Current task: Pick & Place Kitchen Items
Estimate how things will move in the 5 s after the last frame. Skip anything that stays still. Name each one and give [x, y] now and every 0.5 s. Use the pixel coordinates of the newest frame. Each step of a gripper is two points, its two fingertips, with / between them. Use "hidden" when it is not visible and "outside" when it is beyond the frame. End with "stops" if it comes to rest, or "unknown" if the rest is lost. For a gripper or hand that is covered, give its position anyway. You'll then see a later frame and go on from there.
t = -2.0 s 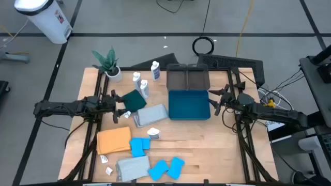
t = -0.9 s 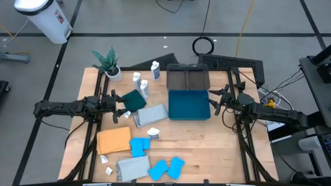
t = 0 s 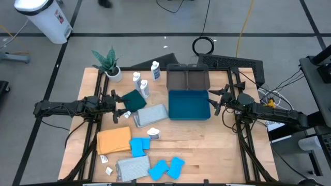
robot's left gripper: [131, 100]/[132, 109] [131, 100]/[132, 109] [131, 100]/[132, 109] [131, 100]/[132, 109] [131, 100]/[132, 109] [131, 100]/[132, 108] [126, 89]/[130, 96] [123, 81]/[129, 86] [128, 82]/[134, 86] [133, 81]/[139, 85] [138, 78]/[144, 82]

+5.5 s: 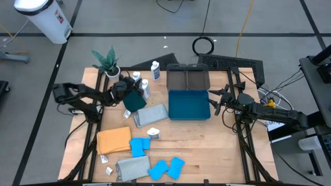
white bottle: [138, 81] [132, 75] [143, 73] [156, 85] [168, 98] [168, 90] [168, 81] [167, 78] [169, 74] [171, 70] [173, 66]
white bottle: [146, 89] [146, 89] [155, 91] [162, 101] stops
robot's left gripper: [140, 77]/[142, 79] [134, 71]/[136, 73] [146, 70]/[148, 72] [160, 83]/[161, 86] [172, 96]/[172, 99] [171, 88]/[171, 91] [171, 77]/[172, 79] [168, 74]/[170, 76] [168, 74]/[170, 77] [165, 72]/[170, 80] [164, 70]/[171, 80]
robot's right gripper: [205, 100]/[208, 94] [205, 100]/[208, 94] [205, 100]/[208, 94] [206, 99]/[208, 93] [207, 95]/[209, 90] [207, 81]/[211, 77] [179, 72]/[182, 66] [163, 74]/[166, 66] [164, 71]/[165, 68] [170, 62]/[171, 59] [172, 58]/[173, 56]

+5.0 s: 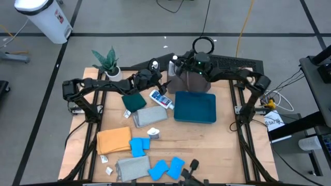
white bottle: [161, 100] [161, 100] [161, 100] [161, 100] [161, 100] [162, 99] [165, 95] [164, 91] [165, 86] [167, 85] [164, 82]
robot's left gripper: [164, 70]/[171, 80] [165, 70]/[171, 80] [162, 76]/[167, 87] [160, 88]/[159, 99] [159, 91]/[155, 102] [158, 92]/[155, 101] [153, 91]/[152, 94] [156, 90]/[156, 92] [163, 87]/[163, 90] stops
robot's right gripper: [172, 58]/[173, 56] [171, 60]/[172, 58] [169, 64]/[174, 57] [177, 68]/[182, 59] [180, 73]/[185, 64] [180, 75]/[185, 65] [181, 75]/[185, 65] [180, 75]/[185, 65] [177, 82]/[179, 71] [168, 88]/[170, 77] [168, 83]/[169, 76]

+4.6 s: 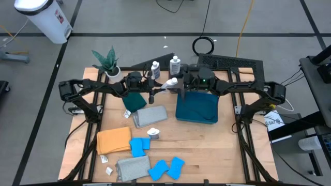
white bottle: [167, 85] [163, 82] [160, 78] [161, 81] [164, 84] [168, 86] [169, 86] [169, 86] [175, 77] [182, 68] [185, 67]
robot's left gripper: [165, 86]/[165, 89] [164, 85]/[164, 87] [159, 81]/[159, 84] [160, 85]/[160, 88] [166, 89]/[166, 91] [167, 89]/[167, 91] [167, 89]/[167, 92] [167, 89]/[167, 92] [163, 78]/[166, 87] stops
robot's right gripper: [168, 86]/[169, 76] [169, 82]/[170, 75] [182, 80]/[183, 73] [184, 82]/[185, 76] [184, 80]/[186, 73] [171, 81]/[172, 72] [168, 81]/[169, 75] [169, 80]/[169, 77] [173, 75]/[173, 72] [182, 62]/[183, 60] [184, 59]/[186, 57]

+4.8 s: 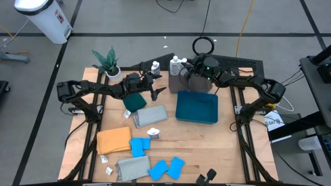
white bottle: [156, 71] [156, 71] [156, 71] [156, 71] [156, 71] [156, 71] [156, 71] [156, 71] [156, 71] [153, 72] [148, 73]
robot's left gripper: [162, 76]/[166, 87] [162, 77]/[166, 88] [162, 78]/[166, 88] [162, 79]/[166, 89] [162, 78]/[166, 89] [159, 75]/[164, 86] [147, 72]/[154, 80] [152, 74]/[159, 81] [154, 73]/[162, 80] [157, 72]/[161, 75] [153, 70]/[156, 72]
robot's right gripper: [182, 60]/[184, 58] [184, 58]/[186, 57] [185, 59]/[187, 58] [182, 61]/[184, 60] [181, 61]/[185, 59] [182, 60]/[187, 57] [186, 61]/[191, 57] stops

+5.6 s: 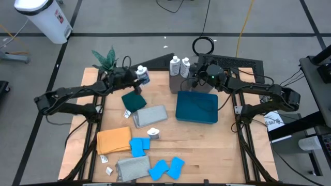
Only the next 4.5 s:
white bottle: [143, 75] [145, 81] [147, 88] [149, 95] [151, 98] [153, 97] [154, 96] [157, 95] [165, 98] [167, 92]
robot's left gripper: [144, 77]/[146, 79] [147, 83]/[148, 86] [149, 89]/[149, 92] [152, 95]/[152, 99] [153, 99]/[154, 103] [153, 98]/[153, 101] [151, 91]/[152, 95] [159, 95]/[159, 99] [167, 98]/[167, 102] [167, 91]/[168, 95]
robot's right gripper: [190, 67]/[194, 63] [191, 67]/[195, 63] [188, 72]/[191, 68] [181, 92]/[182, 87] [180, 101]/[180, 95] [183, 106]/[183, 101] [179, 95]/[180, 90] [178, 94]/[179, 86] [178, 95]/[179, 84] [173, 93]/[174, 84]

